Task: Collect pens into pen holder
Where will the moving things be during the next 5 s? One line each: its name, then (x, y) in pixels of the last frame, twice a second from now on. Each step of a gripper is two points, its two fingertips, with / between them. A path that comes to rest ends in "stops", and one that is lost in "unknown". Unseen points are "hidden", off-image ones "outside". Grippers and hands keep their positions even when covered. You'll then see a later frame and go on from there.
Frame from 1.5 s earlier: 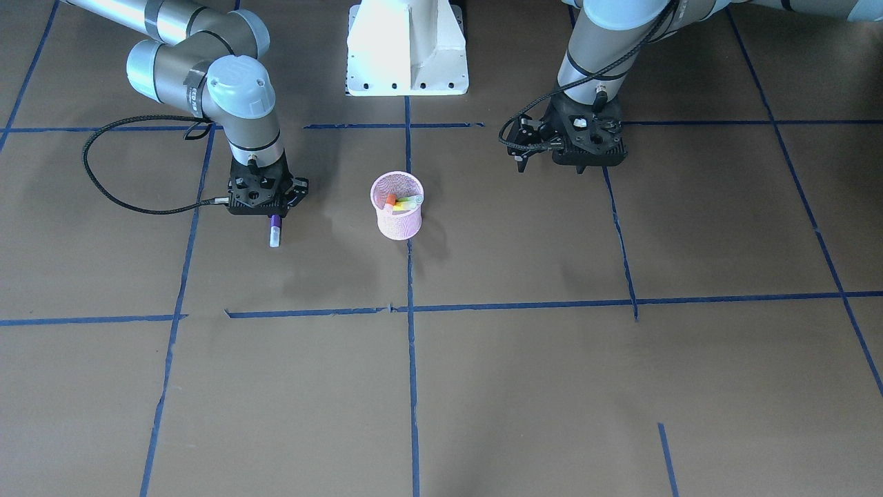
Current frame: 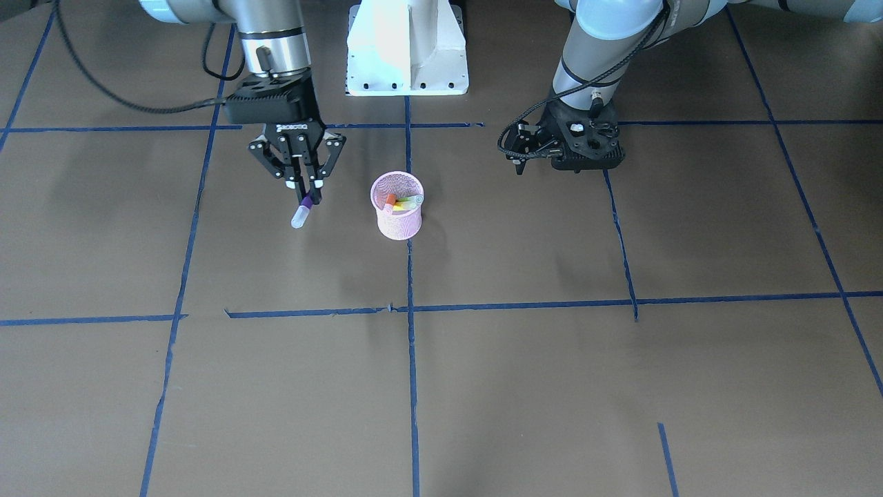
purple pen with clear cap: (305, 207) (341, 203) (369, 199) (378, 196) (382, 195) stops
robot's left gripper: (571, 170)/(519, 172) (570, 169)/(519, 171) (570, 169)/(519, 171) (570, 169)/(518, 170) (569, 168)/(517, 170) (568, 168)/(516, 169) (567, 168)/(515, 169) (587, 176)/(533, 175) (679, 200)/(621, 194) (824, 203)/(757, 192) outside
robot's right gripper: (318, 206)/(308, 206) (357, 206)/(347, 206) (381, 205)/(371, 205) (388, 201)/(378, 201) (399, 195)/(381, 195) (421, 182)/(369, 183) (411, 184)/(357, 185) (373, 192)/(317, 191) (280, 211)/(218, 215) (91, 217)/(20, 232) outside

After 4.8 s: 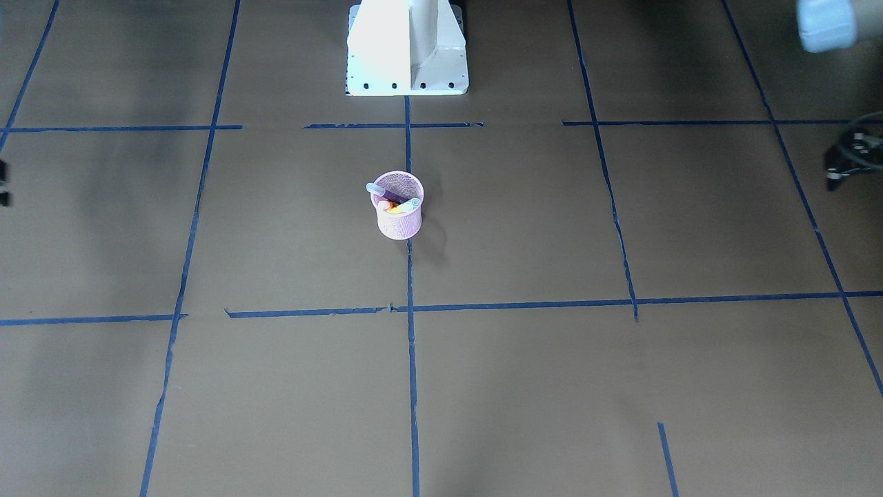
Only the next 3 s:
robot's left gripper: outside/(835, 187) outside outside outside outside outside outside

